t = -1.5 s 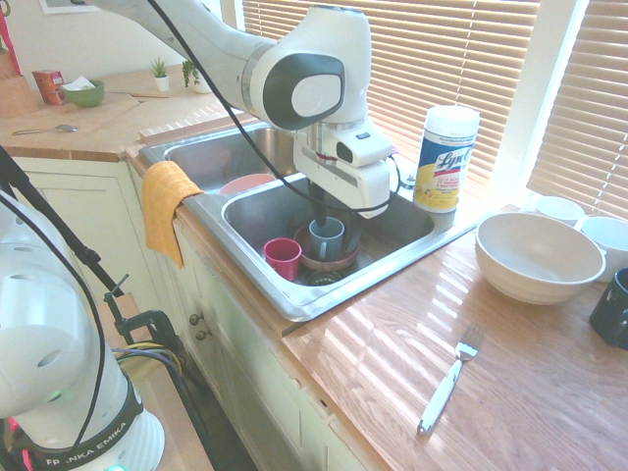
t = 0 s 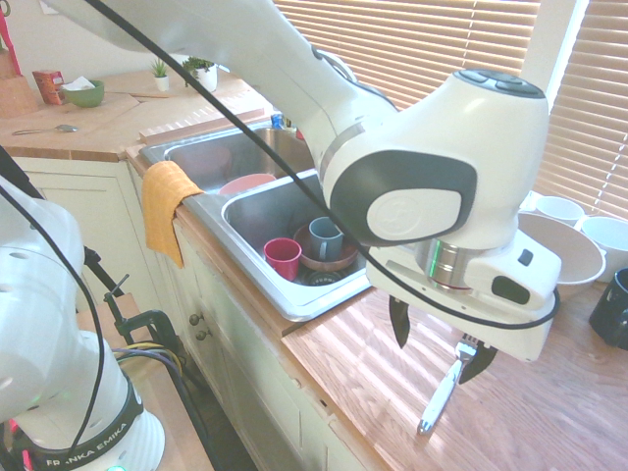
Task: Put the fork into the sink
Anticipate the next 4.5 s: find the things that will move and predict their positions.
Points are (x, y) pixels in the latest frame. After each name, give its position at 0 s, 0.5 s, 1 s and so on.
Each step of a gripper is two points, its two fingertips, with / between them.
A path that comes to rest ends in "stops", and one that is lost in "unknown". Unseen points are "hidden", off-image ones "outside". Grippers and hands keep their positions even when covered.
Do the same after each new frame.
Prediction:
silver fork with white handle: (450, 378) (450, 378) (450, 378) (449, 376) (443, 360) (396, 252) (334, 214) (328, 243) (325, 260) (325, 266)
gripper: (462, 370)/(406, 340) (469, 402)/(413, 368) (464, 403)/(416, 374) (448, 401)/(417, 381) (441, 378)/(432, 373) (390, 240)/(388, 239) (315, 217)/(314, 216) (315, 252)/(315, 251) (312, 268)/(312, 267) (311, 273)/(311, 272)

